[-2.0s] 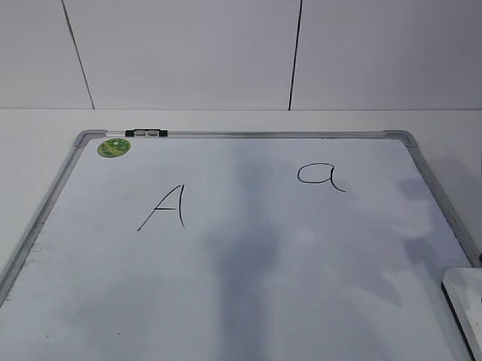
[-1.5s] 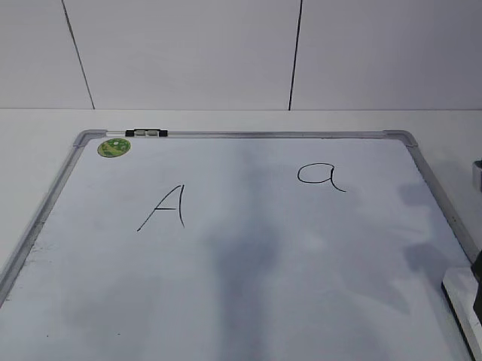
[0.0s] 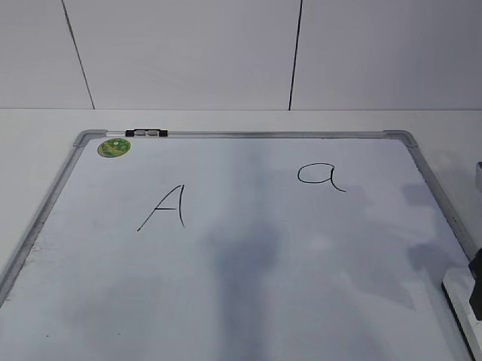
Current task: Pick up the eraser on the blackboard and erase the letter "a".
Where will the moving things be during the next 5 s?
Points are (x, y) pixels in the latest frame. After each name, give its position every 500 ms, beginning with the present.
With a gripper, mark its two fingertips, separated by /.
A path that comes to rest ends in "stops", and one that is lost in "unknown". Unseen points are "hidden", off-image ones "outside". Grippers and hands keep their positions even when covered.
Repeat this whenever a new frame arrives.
white eraser: (480, 320) (480, 320) (480, 320) (480, 320) (480, 320) (480, 320) (480, 320) (480, 320) (480, 313) (480, 302) (480, 293)
right gripper: (478, 320)/(480, 315) (476, 322)/(480, 317) (474, 324)/(480, 320) (471, 325)/(480, 321) (466, 324)/(480, 320) (463, 327)/(480, 322) (461, 331)/(480, 325) (461, 332)/(480, 326) (467, 328)/(480, 320) (475, 321)/(480, 312) (480, 314)/(480, 305)

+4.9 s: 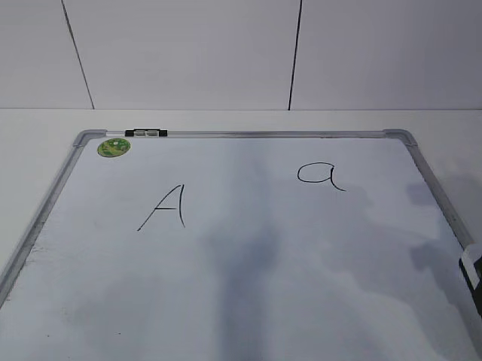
left gripper: outside outside outside outside outside outside outside (8, 220)/(31, 218) (17, 228)/(37, 226) stops

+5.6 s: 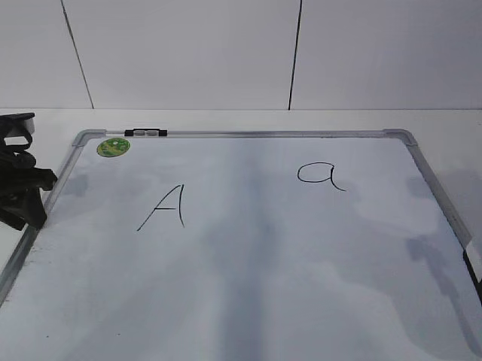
white eraser: (480, 287) (480, 290) (480, 283) (480, 251) (435, 213) (375, 189) (354, 184) (350, 185) (337, 184) (301, 190) (359, 176)
left gripper: (20, 230)/(39, 229) (26, 232)/(37, 231) stops
right gripper: (480, 310)/(480, 300) (480, 312)/(480, 303) (480, 304)/(480, 294) (469, 262)/(480, 253) (410, 214)/(453, 205) (349, 186)/(399, 176) (330, 183)/(375, 174) (326, 185)/(371, 176) (313, 185)/(358, 174) (278, 193)/(321, 176) (335, 177)/(379, 165)

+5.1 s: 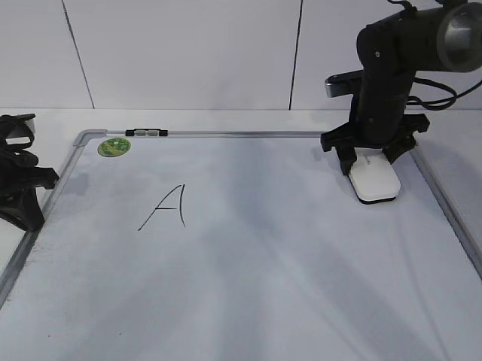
white eraser: (370, 174) (317, 189) (360, 196) (403, 203) (443, 206) (450, 203) (443, 208) (441, 212) (439, 215) (437, 215) (435, 216)
right gripper: (346, 174)/(391, 163) (294, 193)/(336, 175) (334, 198)/(381, 182) (374, 203)/(426, 189) (412, 206)/(469, 196) (421, 202)/(480, 196) (415, 209)/(470, 203) (413, 213)/(468, 207) (416, 206)/(469, 201) (426, 187)/(476, 183) (435, 170)/(480, 167)

